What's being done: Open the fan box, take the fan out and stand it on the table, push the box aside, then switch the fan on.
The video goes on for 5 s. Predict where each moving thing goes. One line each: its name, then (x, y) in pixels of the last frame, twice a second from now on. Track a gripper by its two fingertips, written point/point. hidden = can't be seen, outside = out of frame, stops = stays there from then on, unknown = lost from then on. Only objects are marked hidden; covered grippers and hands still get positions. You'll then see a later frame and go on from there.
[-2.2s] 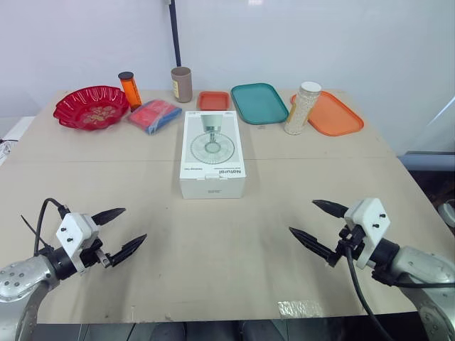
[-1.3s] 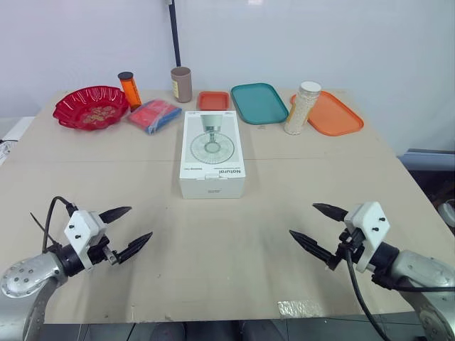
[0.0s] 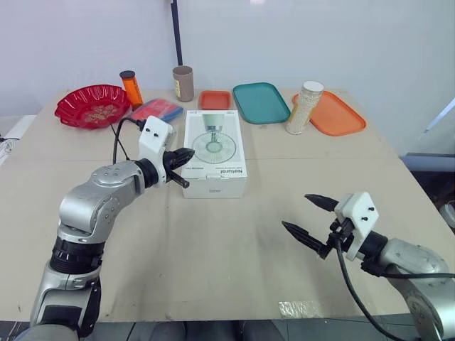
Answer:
left gripper: (194, 151)/(194, 153) (198, 153)/(198, 156) (206, 156)/(205, 159) (209, 157)/(208, 160) (210, 157)/(209, 160) (211, 157)/(210, 160) (211, 158)/(210, 161) stops
right gripper: (304, 195)/(282, 221) (296, 188)/(273, 214) (270, 168)/(249, 196) (246, 155)/(226, 183) (235, 153)/(215, 179) (233, 154)/(214, 179) (231, 153)/(211, 178) (235, 142)/(214, 165) (242, 139)/(221, 162) (245, 161)/(227, 188) (243, 176)/(228, 206)

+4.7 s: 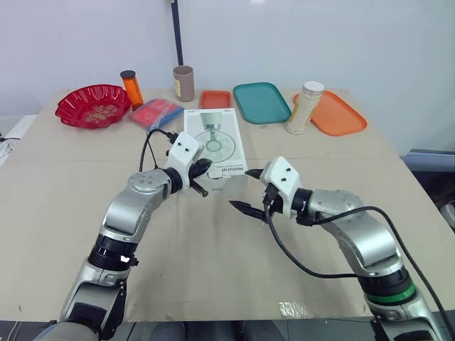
left gripper: (212, 161)/(211, 163) (211, 161)/(211, 164) (211, 162)/(210, 165) (210, 162)/(210, 165) (210, 161)/(210, 164) (207, 160)/(206, 163) (188, 155)/(187, 158) (169, 150)/(168, 152) (157, 145)/(156, 148) (189, 155)/(188, 158) (206, 161)/(205, 163)
right gripper: (245, 172)/(229, 201) (242, 178)/(227, 208) (239, 184)/(226, 215) (244, 209)/(232, 237) (250, 195)/(234, 218) (241, 189)/(225, 214) (237, 177)/(220, 200) (233, 164)/(215, 186) (232, 157)/(213, 177) (234, 158)/(215, 179) (232, 161)/(215, 180)

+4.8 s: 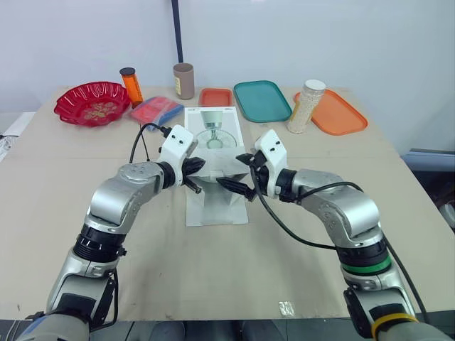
left gripper: (205, 161)/(205, 163) (206, 161)/(205, 163) (206, 161)/(205, 163) (207, 161)/(206, 163) (208, 161)/(207, 164) (208, 162)/(208, 164) (209, 162)/(208, 165) (210, 163)/(209, 166) (206, 167)/(205, 170) (204, 173)/(204, 176) (203, 183)/(202, 186)
right gripper: (235, 157)/(215, 179) (228, 168)/(215, 182) (220, 178)/(214, 186) (224, 186)/(222, 189) (243, 187)/(241, 190) (252, 182)/(250, 184) (250, 170)/(249, 173) (251, 156)/(250, 159) (239, 158)/(238, 161) (230, 159)/(228, 162) (230, 158)/(228, 161)

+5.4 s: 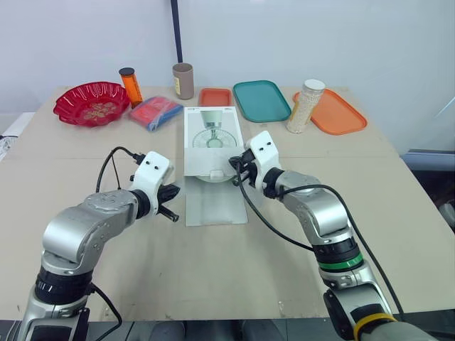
left gripper: (180, 187)/(179, 190) (178, 175)/(177, 178) (186, 170)/(185, 173) (158, 180)/(166, 185) (173, 181)/(179, 187) (189, 183)/(192, 188) (205, 184)/(205, 190) (198, 161)/(197, 167) (218, 171)/(218, 176) (197, 178)/(196, 184) (202, 184)/(200, 192)
right gripper: (230, 158)/(228, 161) (227, 158)/(226, 161) (229, 158)/(227, 161) (226, 158)/(225, 161) (226, 159)/(224, 161) (225, 160)/(224, 162) (225, 161)/(223, 163) (223, 162)/(221, 165) stops

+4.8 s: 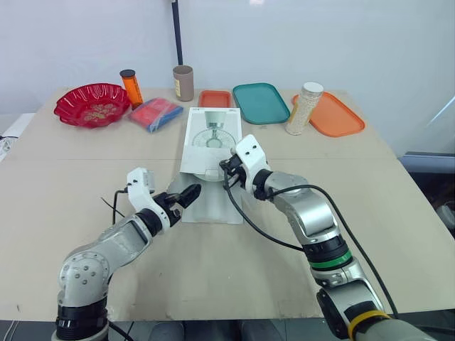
white fan box: (213, 153) (213, 153) (213, 153) (213, 153) (215, 153) (216, 152) (217, 151) (218, 149) stops
mint green desk fan: (213, 156) (213, 156) (213, 156) (213, 156) (215, 155) (216, 153) (217, 153) (218, 151) stops
left gripper: (200, 185)/(198, 191) (205, 184)/(203, 193) (209, 179)/(206, 190) (208, 180)/(206, 191) (210, 179)/(207, 190) (212, 177)/(208, 188) (214, 176)/(210, 187) (216, 175)/(213, 185) (214, 168)/(213, 176) (210, 165)/(209, 174) (209, 163)/(208, 170)
right gripper: (220, 163)/(219, 166) (220, 163)/(218, 166) (220, 162)/(219, 165) (220, 162)/(219, 165) (222, 161)/(220, 164) (223, 161)/(222, 164) (225, 161)/(223, 163) (225, 161)/(223, 164) (230, 163)/(228, 166) (232, 156)/(230, 158) (232, 151)/(231, 154)

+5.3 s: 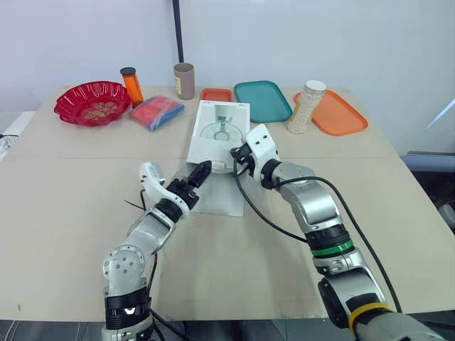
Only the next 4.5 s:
white fan box: (220, 147) (219, 147) (219, 148) (220, 147) (222, 146) (223, 146) (223, 146) (220, 147) (211, 149) (208, 150)
mint green desk fan: (220, 148) (219, 148) (219, 148) (220, 148) (222, 147) (223, 147) (223, 147) (219, 150) (211, 157) (207, 166)
left gripper: (211, 161)/(210, 168) (214, 166)/(211, 174) (216, 171)/(213, 180) (217, 170)/(214, 180) (220, 165)/(218, 174) (221, 163)/(219, 170) (219, 164)/(218, 169) (216, 167)/(215, 172) (205, 173)/(204, 178) (199, 184)/(199, 189)
right gripper: (231, 150)/(230, 153) (231, 150)/(229, 153) (230, 151)/(229, 153) (231, 151)/(230, 153) (232, 151)/(230, 153) (232, 151)/(231, 154) (232, 151)/(231, 154) (230, 152)/(229, 154) (223, 153)/(221, 156) (219, 155)/(218, 158)

